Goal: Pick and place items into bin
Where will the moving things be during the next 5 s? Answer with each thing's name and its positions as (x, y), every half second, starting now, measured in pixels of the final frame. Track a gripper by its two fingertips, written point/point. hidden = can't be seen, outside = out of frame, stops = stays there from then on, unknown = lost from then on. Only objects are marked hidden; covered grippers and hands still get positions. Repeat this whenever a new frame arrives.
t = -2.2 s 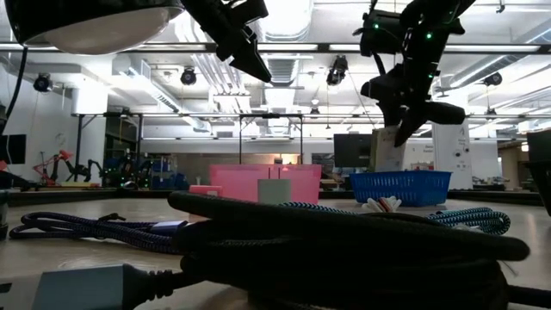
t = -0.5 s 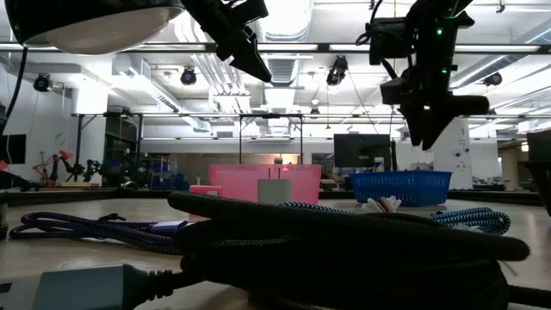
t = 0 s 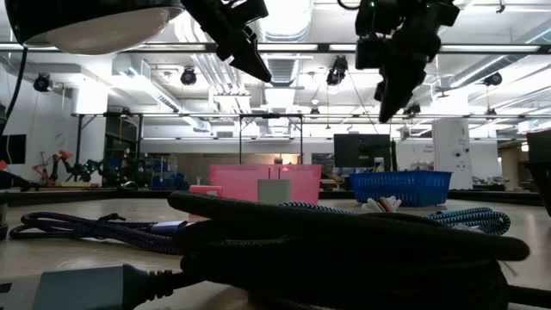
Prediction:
small white cable bundle: (381, 207) (381, 207) (381, 207) (381, 207) (381, 207) (379, 207) (376, 206) (365, 188) (339, 153) (298, 113) hidden
robot's left gripper: (269, 76)/(269, 79) (267, 82)/(266, 85) (267, 82)/(266, 86) (267, 83)/(266, 86) (267, 83)/(266, 86) (267, 83)/(266, 86) (267, 83)/(266, 86) (267, 83)/(266, 86) (261, 88)/(259, 91) (259, 82)/(258, 86) (258, 83)/(257, 87)
robot's right gripper: (381, 118)/(380, 122) (393, 105)/(384, 109) (415, 102)/(385, 105) (412, 194)/(378, 187) (398, 207)/(375, 200) (402, 209)/(387, 205) (409, 218)/(394, 214) (394, 213)/(392, 212) (358, 140)/(357, 140) (312, 115)/(312, 115) (292, 138)/(292, 138)

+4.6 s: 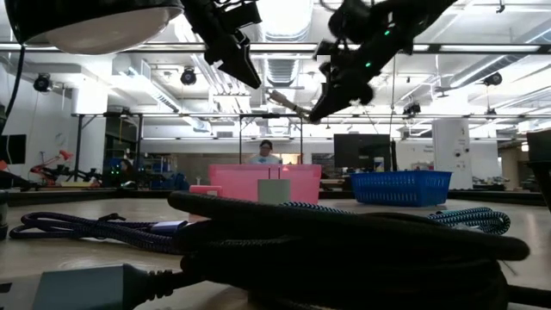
robot's right gripper: (309, 120)/(308, 120) (291, 145)/(291, 145) (292, 162)/(292, 162) (296, 157)/(296, 157) (336, 119)/(335, 121) (394, 48)/(385, 53) (420, 87)/(396, 93) (472, 146)/(416, 153) (491, 209)/(428, 205) (511, 241)/(450, 231) (502, 244)/(471, 238)

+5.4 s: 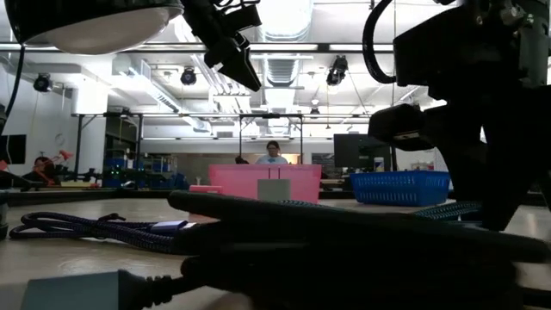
blue braided cable: (393, 216) (374, 154) (324, 69) (299, 99) (274, 127) (265, 150) hidden hidden hidden hidden hidden
robot's right gripper: (486, 235)/(482, 235) (454, 152)/(451, 152) (374, 91)/(373, 91) (337, 117)/(337, 117) (303, 136)/(303, 136) (297, 158)/(297, 158) (301, 170)/(301, 170) (301, 173)/(301, 173) (301, 180)/(301, 180) (300, 181)/(300, 181) (296, 138)/(296, 141)

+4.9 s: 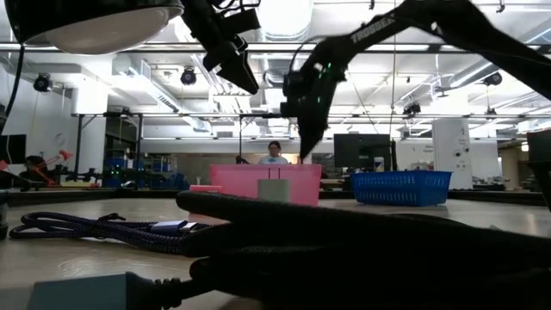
robot's left gripper: (256, 87)/(255, 91) (256, 87)/(255, 92) (256, 87)/(255, 91) (256, 86)/(256, 90) (263, 79)/(264, 83) (268, 78)/(270, 77) (266, 88)/(265, 82) (252, 139)/(250, 136) (227, 173)/(224, 172) (212, 180)/(210, 179) (211, 186)/(209, 185)
robot's right gripper: (300, 155)/(300, 157) (292, 65)/(291, 68) (319, 2)/(318, 4) (348, 27)/(347, 29) (370, 47)/(368, 49) (357, 60)/(356, 63) (338, 67)/(337, 70) (347, 67)/(346, 70) (348, 71)/(347, 73) stops

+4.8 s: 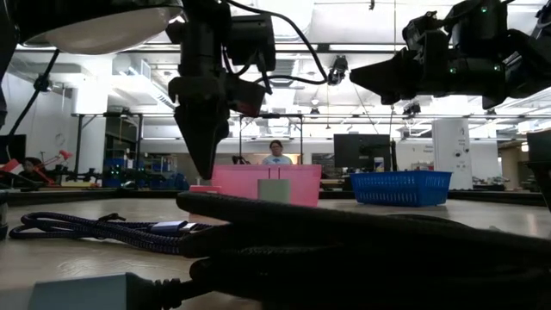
pink wall charger: (205, 200) (205, 200) (204, 200) (206, 188) (217, 157) (238, 124) (250, 107) (265, 88) (275, 80) (275, 78) (282, 75)
robot's left gripper: (210, 181)/(207, 179) (208, 203)/(205, 203) (206, 209)/(202, 210) (202, 207)/(197, 207) (214, 171)/(209, 167) (245, 131)/(241, 124) (253, 121)/(249, 112) (273, 102)/(267, 89) (280, 96)/(274, 83) (283, 94)/(275, 82) (288, 91)/(281, 79)
robot's right gripper: (348, 75)/(347, 77) (348, 76)/(346, 78) (348, 76)/(346, 78) (348, 76)/(347, 78) (371, 54)/(364, 55) (391, 34)/(385, 29) (377, 58)/(360, 39) (347, 60)/(330, 33) (291, 81)/(279, 53) (286, 86)/(275, 59) (287, 94)/(275, 68)

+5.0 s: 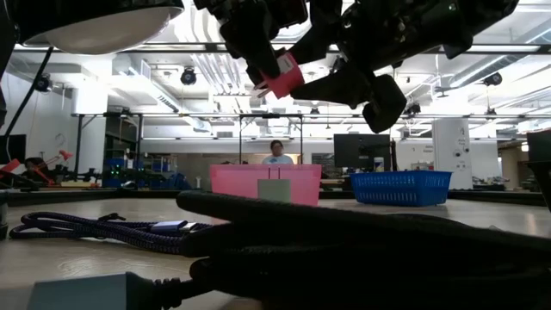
pink wall charger: (282, 75) (282, 74) (291, 67) (344, 36) (431, 60) (513, 89) (549, 101) hidden hidden hidden hidden
robot's left gripper: (288, 91)/(281, 79) (290, 91)/(281, 76) (251, 94)/(240, 79) (259, 39)/(252, 28) (258, 32)/(251, 25) (258, 34)/(251, 27) (253, 50)/(246, 45) (252, 52)/(246, 49) (257, 50)/(251, 46) (251, 39)/(244, 36) (201, 9)/(196, 4)
robot's right gripper: (287, 94)/(275, 68) (284, 89)/(276, 73) (293, 80)/(286, 66) (344, 38)/(332, 36) (442, 60)/(427, 70) (545, 86)/(527, 100) outside outside (511, 117)/(493, 125) (404, 57)/(397, 67) (388, 85)/(384, 90)

